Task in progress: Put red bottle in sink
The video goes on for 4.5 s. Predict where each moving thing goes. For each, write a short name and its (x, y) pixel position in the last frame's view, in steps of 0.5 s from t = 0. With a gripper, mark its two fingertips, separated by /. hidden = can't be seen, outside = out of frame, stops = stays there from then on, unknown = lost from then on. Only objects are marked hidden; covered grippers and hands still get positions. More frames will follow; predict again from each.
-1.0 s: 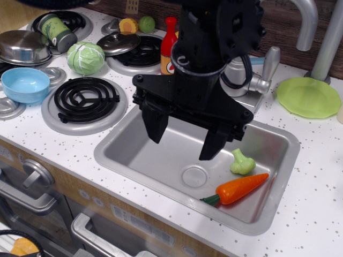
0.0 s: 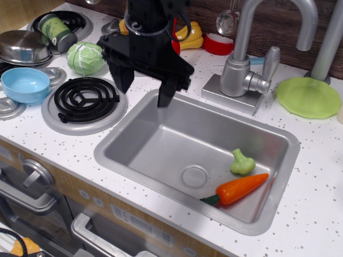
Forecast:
red bottle with orange label: (170, 54) (170, 54) (170, 54) (170, 54) (171, 54) (173, 55) (170, 64) (164, 78) (165, 115) (166, 137)
black robot gripper: (124, 92)/(162, 107) (134, 74)/(168, 87) (144, 55)/(174, 67) (154, 44)/(181, 55) (162, 42)/(184, 51) (165, 43)/(181, 49) (162, 46)/(175, 51) (154, 57)/(168, 62) (154, 93)/(168, 97) (155, 117)/(168, 122)

